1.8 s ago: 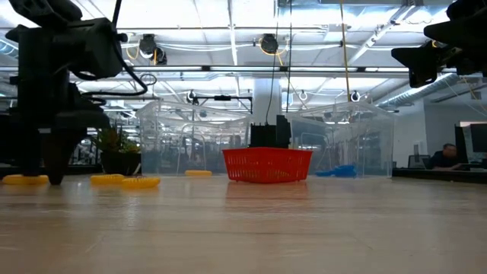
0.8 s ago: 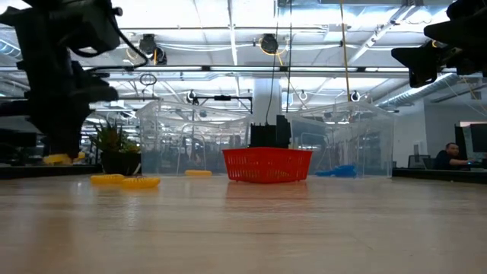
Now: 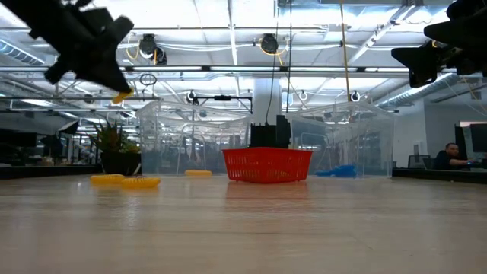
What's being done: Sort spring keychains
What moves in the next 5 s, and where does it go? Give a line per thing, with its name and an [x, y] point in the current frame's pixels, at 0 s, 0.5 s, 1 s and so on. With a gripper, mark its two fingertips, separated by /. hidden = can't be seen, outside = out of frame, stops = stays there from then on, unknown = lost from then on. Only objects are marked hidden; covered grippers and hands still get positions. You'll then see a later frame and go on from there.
yellow spring keychain: [123, 95] [129, 59] [161, 56] [192, 92] [196, 120] [196, 139] [197, 168] stops
robot's left gripper: [133, 92]/[133, 92] [138, 58]/[138, 58] [168, 54]/[168, 54] [198, 90]/[198, 90] [197, 119]/[197, 119] [197, 123]/[201, 123] [194, 122]/[204, 121] [192, 87]/[203, 97] [193, 53]/[201, 60] [172, 48]/[185, 47] [112, 87]/[131, 90]

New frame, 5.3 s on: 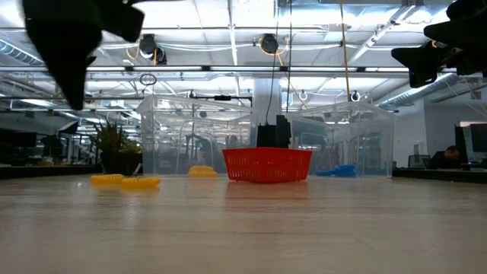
yellow spring keychain: [107, 179] [107, 179] [107, 179] [104, 177] [98, 174] [93, 172] [105, 136] [130, 77] [169, 82] [194, 124] [192, 162]
robot's left gripper: [82, 109]/[82, 111] [77, 142]/[38, 145] [107, 165]/[70, 171] [111, 184]/[72, 189] [100, 187]/[79, 189] [90, 186]/[89, 186] [99, 123]/[99, 123] [112, 46]/[112, 46] [173, 80]/[173, 80] [197, 120]/[197, 120] [197, 121]/[202, 120]

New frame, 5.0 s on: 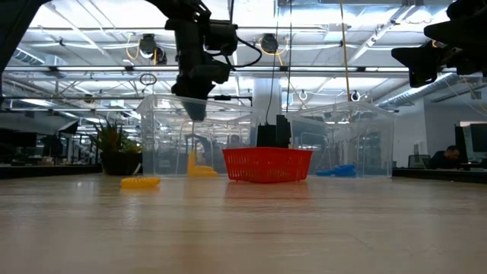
yellow spring keychain: [141, 183] [141, 183] [141, 183] [141, 183] [141, 183] [141, 183] [141, 183] [130, 174] [134, 132] [159, 115] [184, 98]
robot's left gripper: [197, 121]/[202, 120] [192, 96]/[202, 94] [147, 47]/[143, 37] [92, 96]/[58, 92] [128, 144]/[97, 148] [140, 179]/[111, 187] [135, 188]/[115, 192] [127, 186]/[127, 186] [117, 121]/[117, 121] [142, 57]/[142, 57] [178, 65]/[178, 65]

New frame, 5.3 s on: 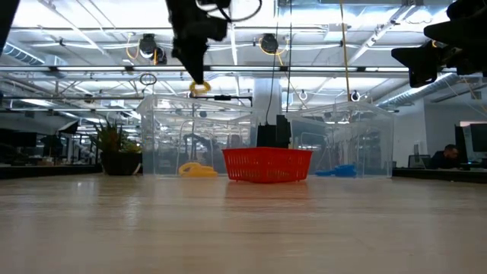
yellow spring keychain: [199, 88] [203, 126] [207, 165] [212, 172] [212, 172] [210, 172] [208, 172] stops
robot's left gripper: [203, 83]/[203, 83] [210, 121]/[210, 121] [203, 133]/[207, 133] [200, 97]/[210, 99] [190, 52]/[193, 56] [177, 90]/[177, 91] [153, 109]/[156, 108] [149, 87]/[148, 82] [134, 85]/[110, 71] [128, 82]/[105, 67] [129, 77]/[110, 60]

